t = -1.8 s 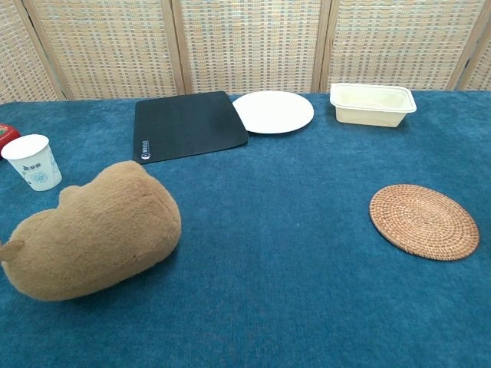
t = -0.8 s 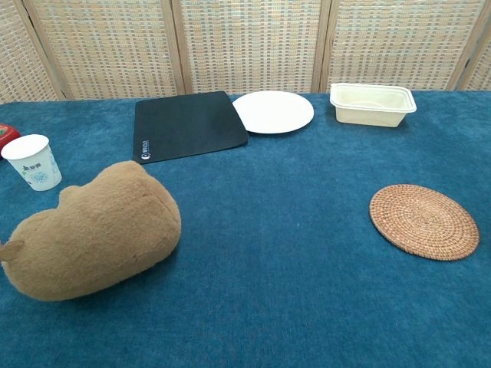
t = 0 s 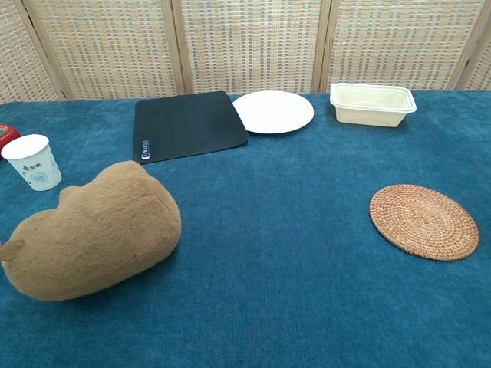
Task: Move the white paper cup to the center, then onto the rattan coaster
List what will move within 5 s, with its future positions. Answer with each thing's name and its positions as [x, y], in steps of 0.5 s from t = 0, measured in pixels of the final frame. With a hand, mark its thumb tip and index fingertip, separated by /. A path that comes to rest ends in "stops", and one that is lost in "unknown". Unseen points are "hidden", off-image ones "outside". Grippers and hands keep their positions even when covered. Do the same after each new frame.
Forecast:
white paper cup: [33, 162] [33, 162] [33, 162] [33, 162] [39, 159] [33, 162] [48, 127] [137, 67] [234, 83] [262, 113] [282, 140]
left robot hand: outside [0, 127]/[16, 68] [0, 149]/[36, 99] [0, 165]/[47, 120] [29, 163]/[60, 137] [22, 164]/[43, 138] [37, 128]/[55, 99] [124, 69]/[143, 35] [224, 84]/[247, 53] [253, 116]/[274, 87] [272, 143]/[294, 116]

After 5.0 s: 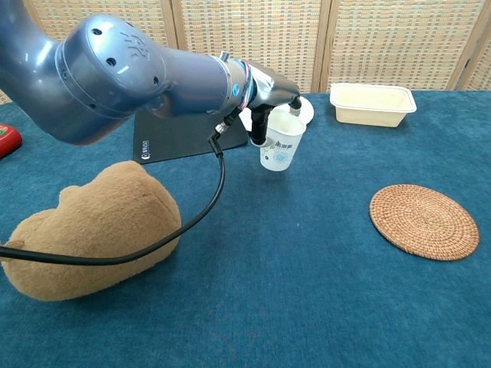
white paper cup: [282, 140] [275, 162] [275, 162] [275, 162] [275, 162] [275, 162] [275, 162] [275, 162] [275, 162] [275, 162] [280, 163]
left robot hand: [272, 143]/[294, 116] [262, 166]/[290, 138] [258, 151]/[301, 96] [168, 100]/[206, 24] [55, 54]/[81, 0] outside outside outside outside outside outside
right robot hand: outside outside outside outside outside outside [453, 137]/[412, 39] [319, 144]/[273, 80] [282, 159]/[241, 110] [288, 170]/[249, 127] [293, 177]/[265, 141]

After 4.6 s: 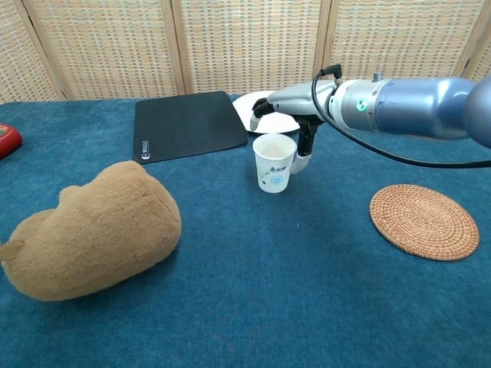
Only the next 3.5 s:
white paper cup: [275, 162] [282, 163] [315, 149] [357, 142] [417, 159] [435, 179] [440, 187] [437, 189]
right robot hand: [291, 172]/[252, 130] [294, 179]/[268, 143] [327, 165]/[300, 129] [370, 159]/[342, 123] [432, 177]/[401, 142] [451, 197]/[416, 161] [457, 202]/[415, 159] [456, 201]/[404, 146]

